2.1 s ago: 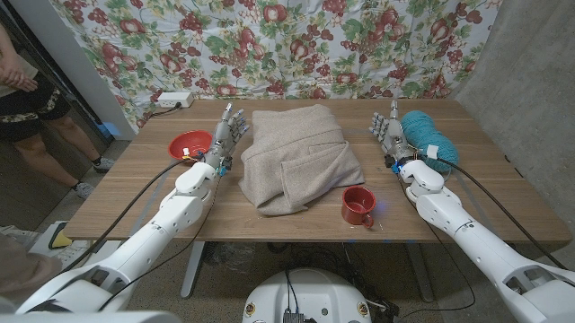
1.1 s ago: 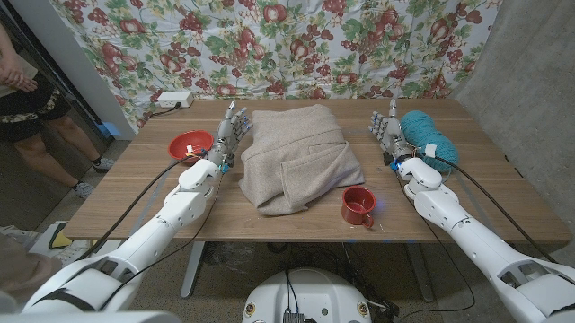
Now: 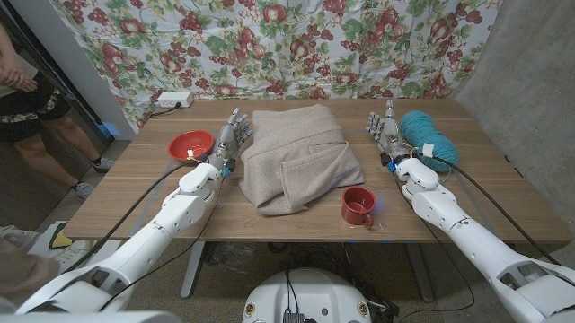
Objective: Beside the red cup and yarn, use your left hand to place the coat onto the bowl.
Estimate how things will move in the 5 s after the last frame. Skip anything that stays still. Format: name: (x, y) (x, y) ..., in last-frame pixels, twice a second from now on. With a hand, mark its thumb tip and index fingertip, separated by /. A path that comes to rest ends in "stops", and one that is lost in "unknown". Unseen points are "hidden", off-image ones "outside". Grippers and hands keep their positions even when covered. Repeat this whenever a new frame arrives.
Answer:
left robot hand: (237, 109)/(246, 115) (238, 109)/(247, 117) (238, 112)/(246, 119) (240, 114)/(247, 121) (240, 116)/(248, 123) (243, 116)/(250, 124) (246, 118)/(252, 125) (246, 118)/(252, 126) (246, 119)/(252, 128) stops

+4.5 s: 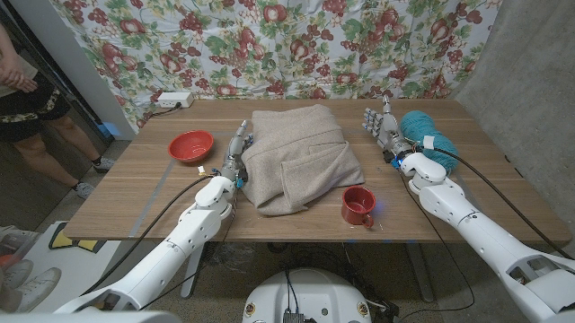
left robot hand: (245, 120)/(252, 131) (247, 120)/(254, 131) (248, 119)/(255, 131) (252, 120)/(256, 131) (256, 121)/(258, 131) (259, 120)/(261, 130) (261, 120)/(262, 129) (265, 122)/(262, 128) (269, 126)/(263, 127) stops
right robot hand: (385, 96)/(366, 109) (386, 96)/(366, 109) (386, 95)/(366, 109) (388, 94)/(368, 108) (390, 93)/(369, 107) (393, 92)/(371, 107) (393, 91)/(372, 106) stops

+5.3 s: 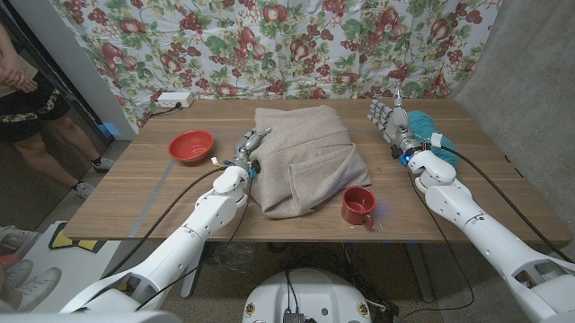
beige coat: (304, 161) (307, 161) (307, 161) (307, 160) (308, 159) (309, 158) (309, 155) (309, 153) (308, 149) (306, 146) (303, 143)
left robot hand: (270, 130)/(264, 128) (271, 130)/(264, 128) (271, 129)/(264, 127) (271, 127)/(264, 125) (272, 126)/(265, 123) (273, 121)/(266, 118) (274, 116)/(266, 113) (275, 109)/(267, 107) (276, 100)/(268, 97) (277, 92)/(269, 89) (275, 87)/(267, 84)

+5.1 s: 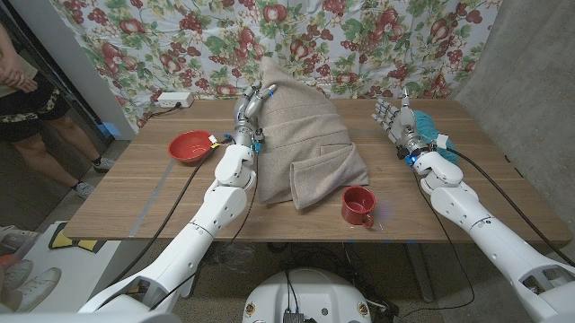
beige coat: (303, 143) (298, 140) (293, 137) (286, 135) (280, 132) (275, 127) (270, 122) (264, 118) (254, 110) (247, 107) (239, 106)
left robot hand: (275, 86)/(267, 83) (273, 80)/(264, 76) (272, 72)/(262, 68) (269, 64)/(258, 59) (264, 55)/(254, 50) (258, 45)/(248, 39) (252, 33)/(240, 26) (239, 22)/(226, 14) (225, 3)/(209, 0) (210, 1)/(193, 0) (197, 0)/(178, 0)
right robot hand: (405, 88)/(377, 100) (404, 88)/(376, 100) (403, 88)/(376, 100) (404, 89)/(376, 100) (402, 89)/(375, 100) (399, 89)/(372, 100) (398, 90)/(371, 100) (397, 90)/(370, 102) stops

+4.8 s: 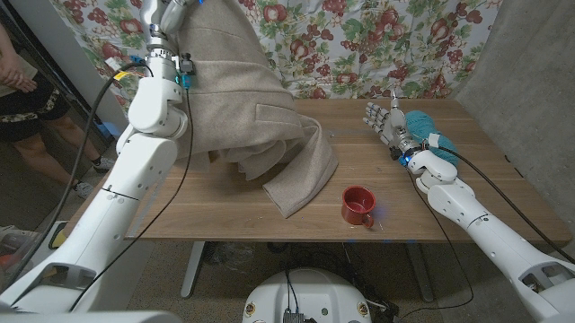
beige coat: (243, 106) (234, 107) (227, 109) (223, 112) (218, 117) (213, 124) (212, 130) (211, 134) (213, 141) (214, 147) (215, 151)
left robot hand: (201, 0)/(183, 0) (190, 0)/(171, 0) (179, 0)/(159, 0) (169, 5)/(149, 0) (158, 15)/(139, 6) (146, 24)/(128, 13) (147, 31)/(130, 20) (151, 37)/(135, 26) (162, 51)/(148, 41) (170, 68)/(158, 58) (178, 82)/(165, 73)
right robot hand: (394, 91)/(368, 103) (393, 90)/(367, 102) (390, 89)/(365, 102) (388, 89)/(363, 102) (386, 89)/(362, 103) (383, 90)/(360, 104) (381, 91)/(358, 106) (380, 93)/(357, 107) stops

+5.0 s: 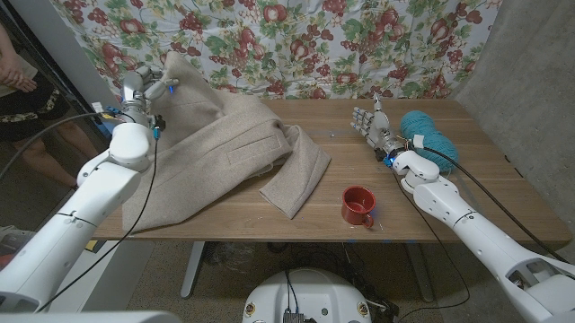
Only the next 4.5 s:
left robot hand: (178, 82)/(165, 73) (181, 88)/(172, 82) (182, 95)/(173, 89) (178, 100)/(168, 94) (176, 104)/(163, 99) (180, 105)/(162, 100) (183, 105)/(160, 101) (181, 91)/(166, 85) (181, 80)/(169, 73) (181, 71)/(170, 64)

